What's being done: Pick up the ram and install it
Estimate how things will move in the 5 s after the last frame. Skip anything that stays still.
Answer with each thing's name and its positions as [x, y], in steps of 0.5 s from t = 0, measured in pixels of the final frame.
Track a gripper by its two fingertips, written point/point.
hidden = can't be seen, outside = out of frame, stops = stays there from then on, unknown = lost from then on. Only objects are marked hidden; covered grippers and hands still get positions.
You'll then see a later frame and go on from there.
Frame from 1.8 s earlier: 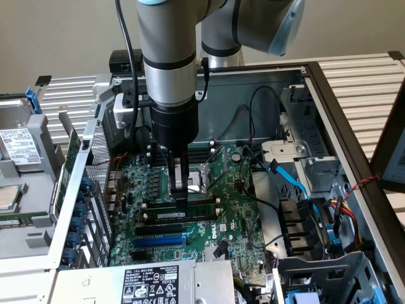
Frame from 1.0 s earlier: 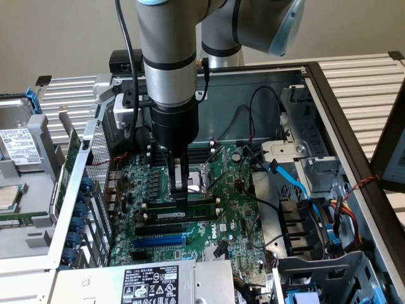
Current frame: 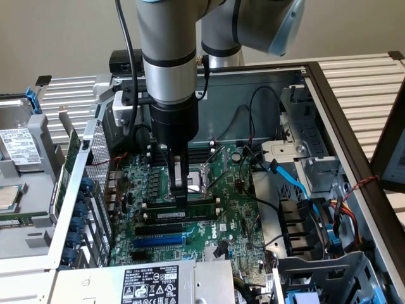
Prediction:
black two-finger gripper: [182, 206]/[182, 203] [181, 199]/[181, 196] [181, 194]/[181, 191] [181, 194]/[181, 191] [181, 194]/[181, 191] [181, 194]/[181, 191] stops

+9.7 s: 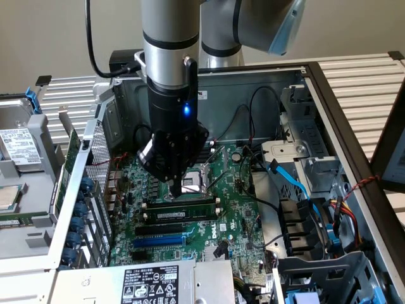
black two-finger gripper: [175, 197]/[178, 195] [177, 199]/[181, 197] [179, 200]/[183, 198] [181, 200]/[184, 198] [182, 200]/[186, 199] [183, 201]/[187, 200] [183, 201]/[187, 200] [182, 201]/[186, 200] [183, 201]/[187, 201] [186, 201]/[190, 200] [189, 201]/[193, 200]

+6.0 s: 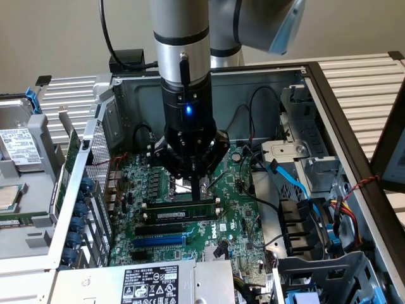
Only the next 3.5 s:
black two-finger gripper: [194, 200]/[198, 199] [198, 201]/[202, 200] [201, 201]/[205, 200] [205, 201]/[209, 201] [206, 204]/[209, 203] stops

